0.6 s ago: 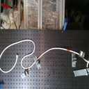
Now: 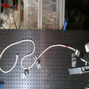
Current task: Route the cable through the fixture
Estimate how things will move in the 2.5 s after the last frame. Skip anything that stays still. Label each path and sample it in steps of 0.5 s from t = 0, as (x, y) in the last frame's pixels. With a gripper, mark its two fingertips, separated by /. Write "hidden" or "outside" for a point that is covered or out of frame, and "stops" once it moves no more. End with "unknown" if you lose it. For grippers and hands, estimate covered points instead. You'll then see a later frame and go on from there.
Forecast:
white cable with red mark: (37, 55) (37, 54) (36, 54) (36, 53) (35, 53) (34, 53)
robot's right gripper: (85, 60)/(84, 59) (80, 61)/(80, 60) (77, 61)/(77, 60) (74, 60)/(74, 59) (71, 61)/(71, 60) (68, 61)/(68, 60)

